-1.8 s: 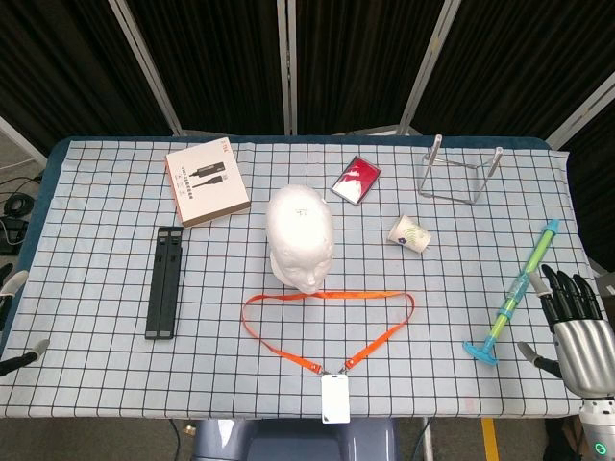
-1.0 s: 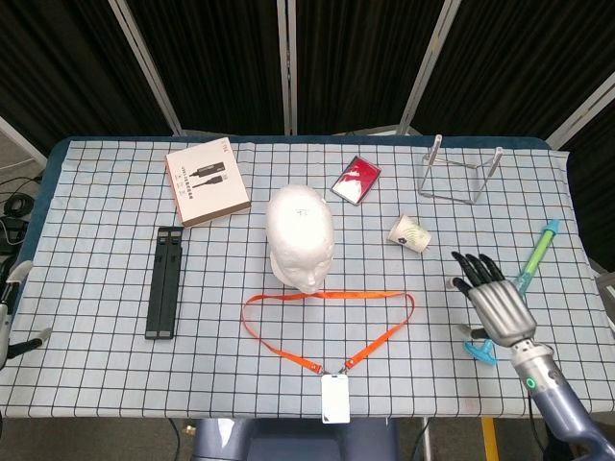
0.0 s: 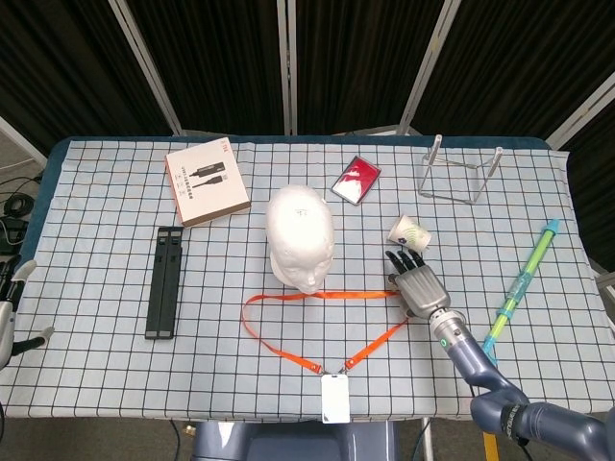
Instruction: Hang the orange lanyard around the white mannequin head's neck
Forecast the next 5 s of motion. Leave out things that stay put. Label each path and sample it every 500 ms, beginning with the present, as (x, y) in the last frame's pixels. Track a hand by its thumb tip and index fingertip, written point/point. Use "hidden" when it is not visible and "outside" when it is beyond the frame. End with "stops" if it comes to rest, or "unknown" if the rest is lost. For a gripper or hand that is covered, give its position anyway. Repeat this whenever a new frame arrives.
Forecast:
left robot hand: (52, 328)/(35, 262) (53, 329)/(35, 263) (57, 327)/(42, 261) (112, 311)/(112, 247) (189, 303)/(195, 265) (247, 301)/(255, 282) (261, 303)/(267, 287) (263, 301)/(267, 290) (262, 300)/(264, 294) (256, 304)/(259, 300) (242, 303)/(243, 299)
right robot hand: (402, 304)/(395, 291) (403, 303)/(398, 293) (403, 301)/(400, 295) (405, 304)/(402, 299) stops

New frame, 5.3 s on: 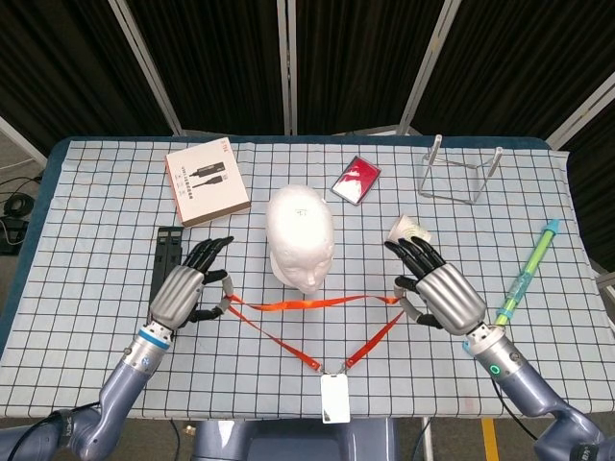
orange lanyard with white badge: (322, 351) (316, 305) (313, 270) (311, 233) (311, 229) (300, 255) (299, 255) (299, 255) (299, 255) (299, 256) (301, 263)
left robot hand: (230, 300)/(230, 295) (232, 272)/(232, 268) (232, 237)/(232, 232) (221, 211)/(221, 201) (227, 209)/(223, 185) (202, 217)/(187, 152) (150, 235)/(137, 166) (88, 286)/(73, 218) (73, 305)/(59, 237) stops
right robot hand: (401, 301)/(398, 297) (393, 276)/(391, 272) (394, 239)/(391, 234) (404, 196)/(401, 189) (404, 186)/(404, 171) (427, 193)/(431, 133) (465, 203)/(452, 161) (462, 270)/(437, 234) (396, 303)/(367, 275) (373, 311)/(347, 285) (373, 332)/(344, 309)

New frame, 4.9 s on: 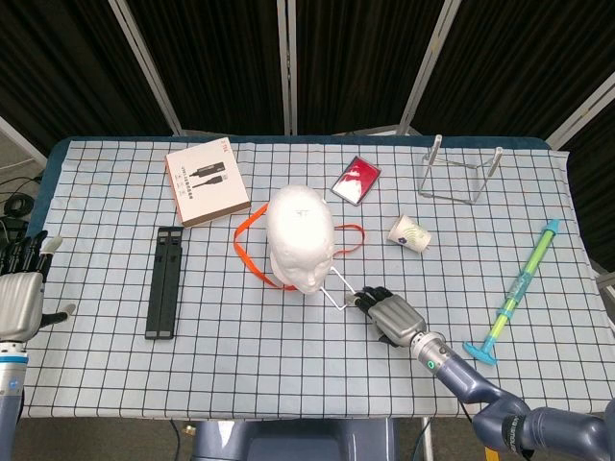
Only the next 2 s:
orange lanyard with white badge: (300, 259) (304, 279) (307, 298) stops
left robot hand: (74, 305)/(61, 238) (75, 306)/(62, 239) (76, 307)/(64, 240) (74, 309)/(61, 241) (65, 322)/(50, 253)
right robot hand: (374, 324)/(346, 302) (372, 363)/(339, 339) (377, 398)/(340, 377) (397, 382)/(356, 353) (465, 342)/(446, 292)

